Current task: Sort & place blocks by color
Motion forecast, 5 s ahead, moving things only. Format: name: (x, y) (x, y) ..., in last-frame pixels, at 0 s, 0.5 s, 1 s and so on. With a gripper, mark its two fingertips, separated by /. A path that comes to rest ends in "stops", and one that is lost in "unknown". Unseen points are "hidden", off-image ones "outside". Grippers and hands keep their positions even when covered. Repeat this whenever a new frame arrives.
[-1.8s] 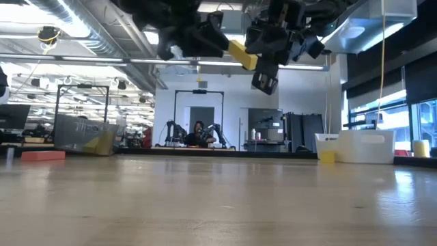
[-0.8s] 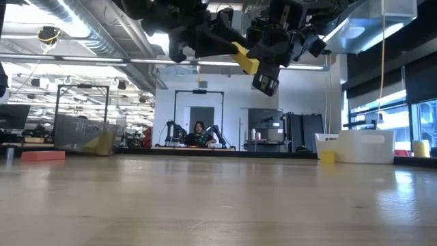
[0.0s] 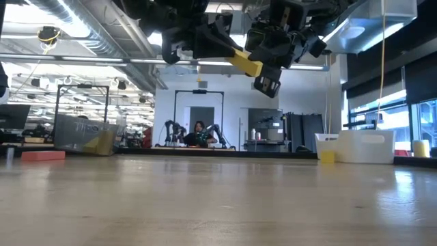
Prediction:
yellow rectangular block: (244, 62) (227, 59) (145, 76) (93, 98) (86, 118) (82, 147) stops
yellow arch block: (327, 156) (327, 156) (327, 156) (327, 156) (327, 156) (327, 156) (327, 156) (327, 156) (327, 156) (322, 156) (314, 156)
robot's left gripper: (242, 49)/(240, 50) (226, 49)/(225, 50) (149, 70)/(150, 71) (97, 95)/(99, 96) (89, 106)/(92, 109) (90, 104)/(94, 107) (102, 105)/(105, 108) (115, 106)/(119, 108) (120, 106)/(123, 108) stops
robot's right gripper: (249, 58)/(247, 68) (247, 58)/(243, 75) (238, 71)/(238, 83) (235, 68)/(235, 79) (236, 66)/(235, 78) (244, 82)/(249, 93) (298, 104)/(310, 107) (316, 129)/(329, 131) (311, 138)/(323, 139) (316, 147)/(329, 149) (295, 142)/(306, 146)

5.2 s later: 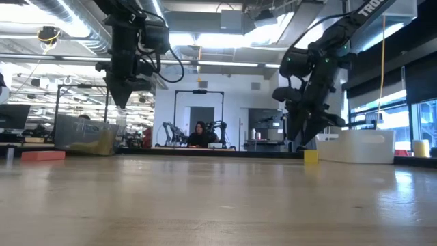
robot's left gripper: (120, 106)/(123, 108) (127, 112)/(128, 112) (134, 112)/(136, 112) stops
robot's right gripper: (291, 140)/(301, 145) (281, 133)/(292, 139) (278, 132)/(281, 134) (264, 121)/(268, 125) (263, 120)/(272, 128) (261, 118)/(271, 127) (263, 121)/(274, 129) (256, 113)/(267, 123) (258, 112)/(274, 123) (292, 117)/(314, 120) (302, 141)/(324, 145)

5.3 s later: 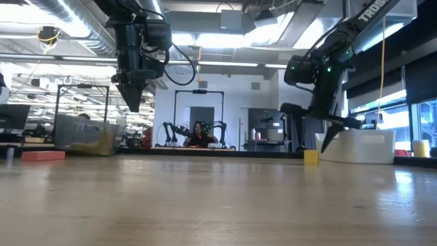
yellow arch block: (311, 156) (311, 156) (311, 156) (310, 156) (310, 156) (288, 138) (255, 109) (223, 81) (221, 77) stops
robot's left gripper: (135, 112)/(138, 112) (135, 112)/(138, 112) (135, 112)/(138, 112) (135, 112)/(138, 112) (135, 112)/(138, 112) (135, 112)/(137, 112) (140, 111)/(143, 111) (173, 79)/(175, 80) (194, 61)/(193, 64) stops
robot's right gripper: (300, 145)/(320, 151) (297, 158)/(318, 163) (299, 158)/(320, 163) (300, 158)/(321, 163) (304, 160)/(315, 162) (284, 147)/(294, 150) (242, 102)/(248, 107) (220, 83)/(223, 89) (218, 75)/(220, 82) stops

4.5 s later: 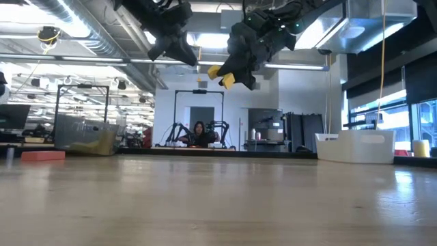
robot's left gripper: (195, 61)/(194, 63) (195, 61)/(194, 63) (194, 61)/(193, 64) (193, 63)/(190, 68) (193, 62)/(188, 70) (193, 62)/(188, 70) (199, 58)/(194, 66) (216, 53)/(213, 62) (223, 62)/(218, 74) (216, 65)/(212, 77) (222, 62)/(217, 74)

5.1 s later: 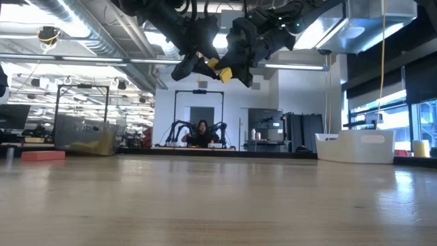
yellow arch block: (219, 70) (219, 68) (216, 69) (203, 74) (151, 85) (107, 95) (97, 106) (83, 139) (75, 140) (72, 140) (70, 141)
robot's left gripper: (222, 63)/(218, 74) (222, 63)/(220, 68) (218, 66)/(218, 67) (204, 70)/(204, 72) (150, 78)/(151, 80) (89, 97)/(91, 99) (80, 99)/(84, 101) (79, 99)/(84, 102) (85, 105)/(89, 105) (75, 93)/(81, 93) (49, 83)/(57, 84)
robot's right gripper: (216, 69)/(217, 77) (215, 69)/(217, 77) (214, 68)/(216, 78) (229, 66)/(232, 73) (240, 64)/(243, 71) (240, 65)/(243, 70) (240, 65)/(242, 70) (240, 65)/(242, 70) (248, 70)/(249, 76) (279, 51)/(278, 60) (328, 46)/(328, 59)

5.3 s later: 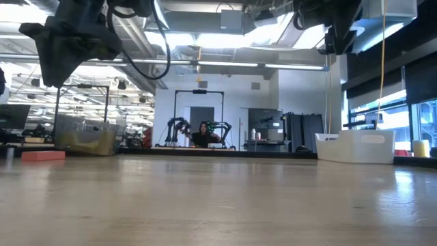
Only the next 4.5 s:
robot's left gripper: (46, 85)/(53, 86) (56, 88)/(60, 89) (61, 89)/(64, 90) (66, 90)/(68, 91) (83, 89)/(84, 87) (80, 87)/(81, 84) (80, 87)/(81, 84) (80, 87)/(81, 84) (86, 89)/(86, 87) (149, 84)/(148, 83)
robot's right gripper: (340, 39)/(339, 53) (423, 28)/(410, 52) outside outside outside outside outside outside outside (347, 86)/(351, 87)

